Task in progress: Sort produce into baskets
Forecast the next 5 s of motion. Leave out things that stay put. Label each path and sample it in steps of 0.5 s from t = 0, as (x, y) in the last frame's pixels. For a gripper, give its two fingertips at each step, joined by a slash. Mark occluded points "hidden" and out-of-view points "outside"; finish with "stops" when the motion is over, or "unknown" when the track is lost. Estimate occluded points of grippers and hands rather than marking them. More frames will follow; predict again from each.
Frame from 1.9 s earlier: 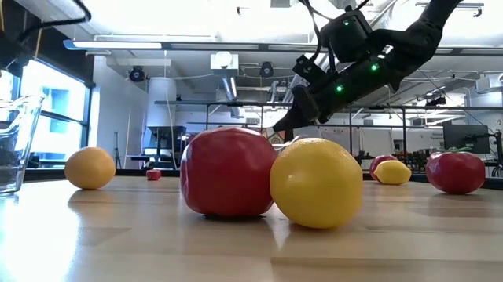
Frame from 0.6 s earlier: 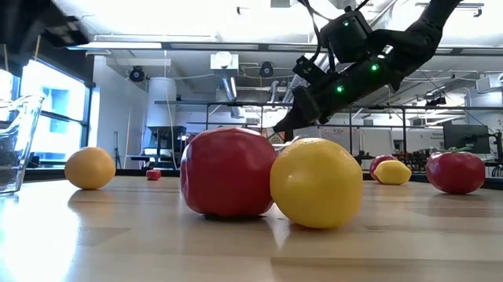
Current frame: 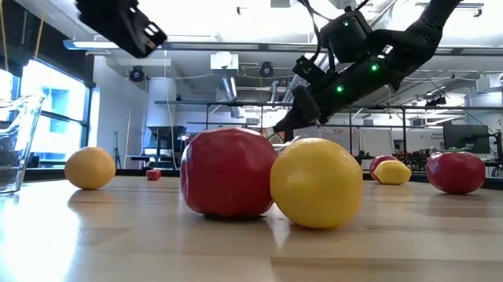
orange mango: (90, 168) (90, 168) (90, 168) (90, 168) (90, 168) (90, 168) (92, 168) (96, 168) (100, 168) stops
robot's left gripper: (139, 56)/(139, 56) (193, 73)/(192, 73) (208, 87)/(208, 87) (199, 118)/(199, 118) (164, 108)/(164, 108) (137, 114)/(114, 110) (120, 151)/(84, 150) (124, 163)/(87, 165) (129, 157)/(93, 161) (140, 116)/(121, 115) (99, 125)/(98, 125)

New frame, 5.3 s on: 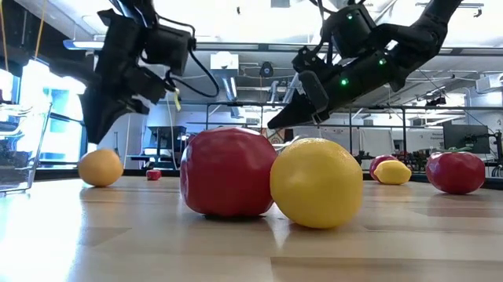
orange mango: (101, 168) (106, 168) (111, 168) (115, 168) (115, 168) (116, 168) (120, 168) (124, 168) stops
robot's left gripper: (93, 143)/(93, 143) (130, 146)/(130, 146) (193, 86)/(193, 86) (184, 47)/(184, 47) (168, 37)/(168, 37) (166, 41)/(166, 41) (166, 42)/(166, 42) (165, 45)/(165, 45) stops
robot's right gripper: (269, 127)/(269, 127) (269, 128)/(269, 128) (269, 127)/(269, 128) (232, 99)/(242, 106) (140, 108)/(171, 121) (101, 140)/(140, 147) (106, 174)/(142, 177) (117, 178)/(143, 176) (149, 173)/(163, 169) (145, 159)/(157, 155) (114, 134)/(135, 127)

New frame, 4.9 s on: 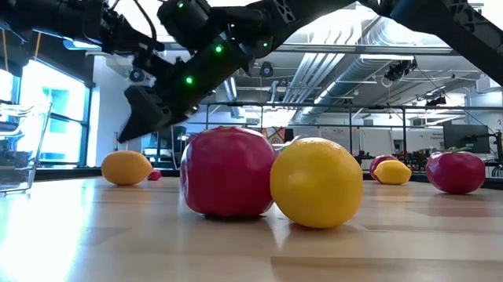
orange mango: (127, 168) (126, 168) (127, 168) (145, 161) (217, 127) (301, 93) (362, 71) hidden hidden hidden hidden
robot's right gripper: (121, 139)/(142, 134) (113, 160)/(132, 151) (112, 170)/(130, 164) (130, 166)/(141, 161) (203, 137)/(209, 133) (289, 86)/(294, 89) (417, 68)/(413, 77) outside outside outside outside

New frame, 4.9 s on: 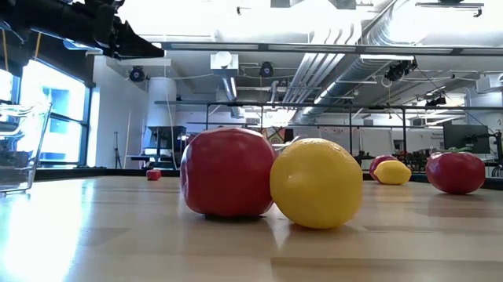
robot's left gripper: (164, 54)/(164, 54) (164, 54)/(164, 54) (164, 54)/(164, 54) (164, 54)/(164, 54) (164, 54)/(164, 54) (164, 54)/(164, 54) (164, 54)/(164, 54) (165, 51)/(165, 51) (171, 54)/(171, 54) (174, 48)/(174, 48) (173, 48)/(173, 48)
robot's right gripper: outside outside outside outside (463, 42)/(461, 47) (385, 51)/(385, 51) (310, 71)/(310, 71) (292, 66)/(292, 66) (289, 87)/(289, 87) (287, 84)/(287, 84) (281, 93)/(284, 95)

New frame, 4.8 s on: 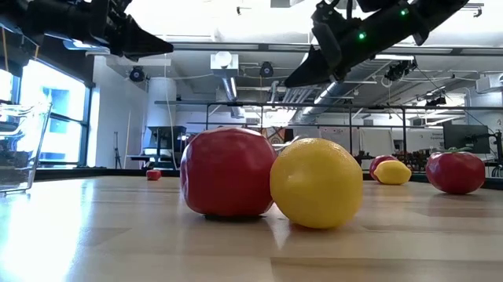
robot's left gripper: (173, 48)/(173, 48) (173, 48)/(173, 48) (179, 70)/(179, 70) stops
robot's right gripper: (285, 85)/(286, 86) (268, 85)/(274, 89) (271, 88)/(279, 94) (264, 69)/(271, 73) (265, 72)/(268, 75) (266, 73)/(267, 75) (269, 80)/(271, 81) (269, 101)/(278, 112) (238, 134)/(251, 136) (220, 153)/(232, 153) (224, 160)/(236, 161)

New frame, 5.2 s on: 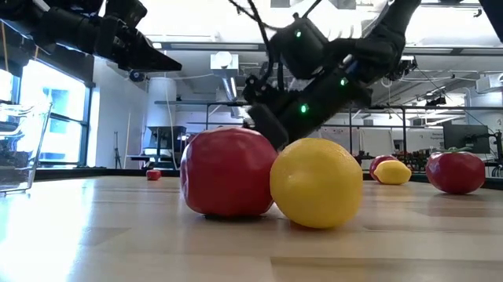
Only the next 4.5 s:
red apple: (229, 172) (229, 172) (229, 172) (227, 172) (226, 172) (231, 172) (236, 172) (237, 173) (236, 173) (240, 144)
robot's left gripper: (181, 67)/(181, 67) (180, 71)/(180, 71) (179, 73)/(179, 73) (177, 78)/(177, 78) stops
robot's right gripper: (222, 172)/(234, 173) (225, 153)/(236, 155) (253, 70)/(247, 104) (236, 124)/(236, 152) (233, 131)/(237, 151) (269, 100)/(275, 121) (249, 104)/(259, 131) (229, 152)/(238, 159) (239, 162)/(245, 166) (244, 113)/(248, 117)

